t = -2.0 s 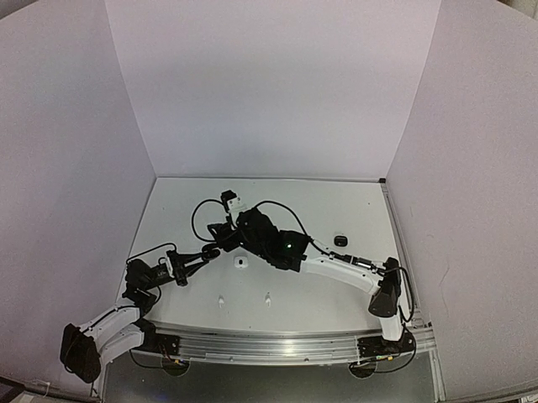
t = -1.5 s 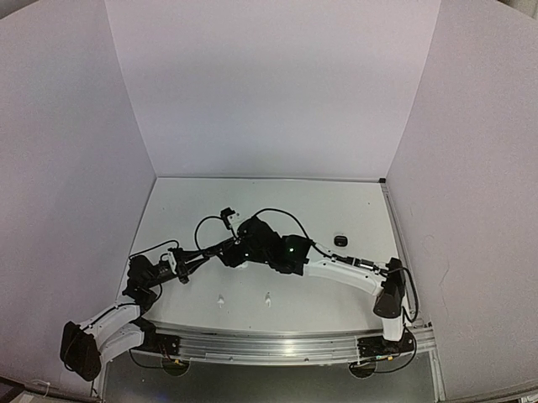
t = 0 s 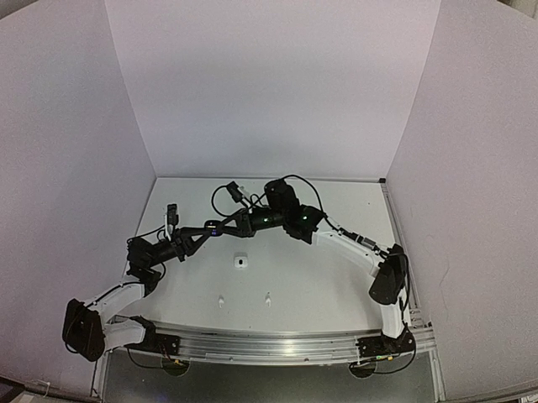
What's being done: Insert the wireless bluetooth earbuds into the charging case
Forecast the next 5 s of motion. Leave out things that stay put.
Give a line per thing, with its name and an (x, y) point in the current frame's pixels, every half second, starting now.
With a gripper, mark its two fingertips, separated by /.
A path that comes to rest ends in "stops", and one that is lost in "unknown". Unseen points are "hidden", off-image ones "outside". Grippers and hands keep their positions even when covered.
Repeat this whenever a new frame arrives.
black earbud charging case: (214, 228) (212, 226) (245, 223) (300, 234) (310, 239) (313, 241) (314, 241) (314, 241) hidden hidden (314, 241)
left gripper: (210, 234)/(208, 229) (208, 233)/(206, 228) (212, 240)/(200, 224) (216, 244)/(201, 229) (218, 243)/(203, 228) (219, 242)/(204, 228) (219, 242)/(204, 228) (220, 250)/(206, 233) (217, 255)/(202, 237) (213, 254)/(196, 238) (213, 252)/(196, 238)
right gripper: (215, 228)/(219, 224) (214, 226)/(217, 222) (246, 223)/(249, 219) (300, 234)/(303, 229) (310, 239)/(312, 234) (313, 241)/(315, 236) (316, 240)/(316, 236) (307, 230)/(310, 220) (274, 242)/(280, 231) (242, 265)/(248, 256) (240, 268)/(241, 260)

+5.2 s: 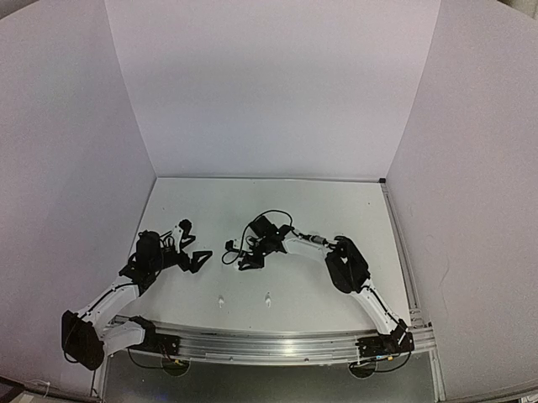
white earbud charging case: (240, 263) (223, 250) (209, 240) (208, 243) (210, 238) (210, 238) (210, 237) (211, 239) (211, 244) (214, 253) (215, 257)
left gripper: (213, 252)/(196, 238) (210, 253)/(201, 238) (208, 253)/(204, 239) (211, 249)/(205, 240) (210, 249)/(205, 239) (208, 243)/(204, 233) (208, 243)/(204, 233) (209, 246)/(205, 237) (210, 251)/(206, 241) (212, 259)/(208, 248) (211, 262)/(208, 252)
right gripper: (239, 269)/(239, 262) (224, 256)/(222, 244) (212, 247)/(209, 231) (211, 249)/(208, 234) (211, 247)/(211, 229) (211, 247)/(211, 229) (211, 246)/(212, 228) (213, 251)/(216, 230) (218, 261)/(223, 234) (216, 265)/(223, 242) (215, 265)/(221, 244)

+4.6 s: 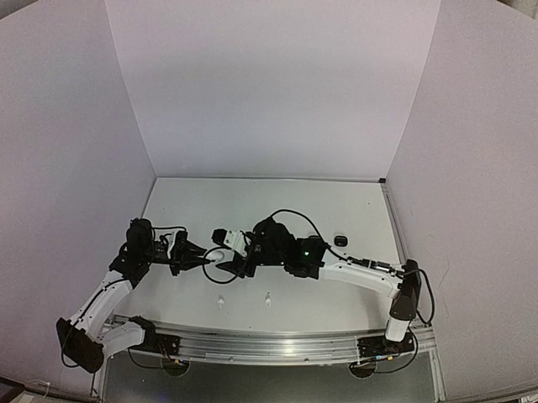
right gripper: (215, 265)/(222, 245) (215, 264)/(221, 244) (215, 264)/(220, 245) (214, 264)/(219, 246) (214, 264)/(219, 246) (214, 258)/(219, 240) (213, 256)/(219, 238) (213, 251)/(219, 233) (213, 249)/(220, 232) (213, 253)/(218, 239) (213, 254)/(216, 244)

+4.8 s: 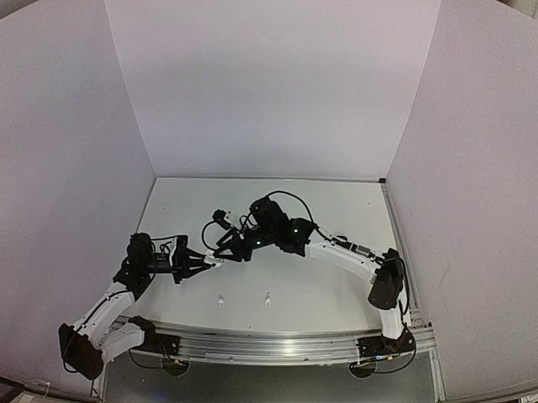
right gripper: (213, 254)/(216, 243) (213, 253)/(215, 244) (213, 252)/(214, 244) (214, 251)/(214, 244) (214, 253)/(214, 245) (214, 253)/(214, 245) (213, 254)/(214, 246) (212, 255)/(213, 247) (210, 257)/(212, 246) (209, 258)/(213, 241) (205, 252)/(213, 232)

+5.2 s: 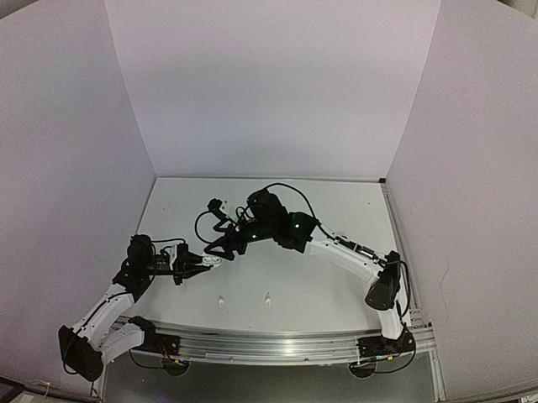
white earbud charging case: (212, 260) (204, 247) (199, 244) (199, 244) (199, 246) (199, 250) stops
white earbud: (268, 301) (268, 301) (268, 301) (268, 301) (268, 301) hidden (215, 251) hidden hidden hidden hidden
left gripper: (211, 268)/(206, 259) (207, 257)/(199, 249) (203, 254)/(194, 248) (203, 254)/(194, 248) (203, 256)/(194, 249) (202, 259)/(194, 253) stops
right gripper: (203, 250)/(213, 228) (264, 259)/(264, 244) (261, 297)/(272, 294) (263, 302)/(271, 300) (259, 296)/(263, 294) (238, 276)/(241, 274) (207, 250)/(209, 247) (194, 247)/(196, 244) stops

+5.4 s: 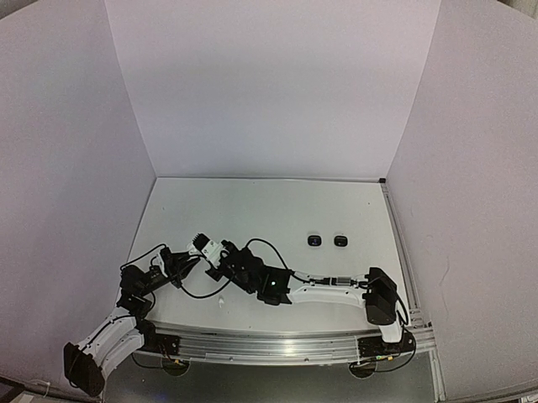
white earbud charging case: (196, 252) (196, 251) (196, 250) (195, 248) (191, 238) stops
left gripper: (200, 259)/(191, 253) (200, 259)/(191, 252) (199, 258)/(190, 252) (198, 256)/(190, 250) (196, 247)/(187, 243) stops
right gripper: (197, 251)/(199, 249) (196, 254)/(200, 245) (194, 258)/(201, 242) (192, 264)/(202, 238) (202, 244)/(204, 243) (219, 306)/(225, 302) stops

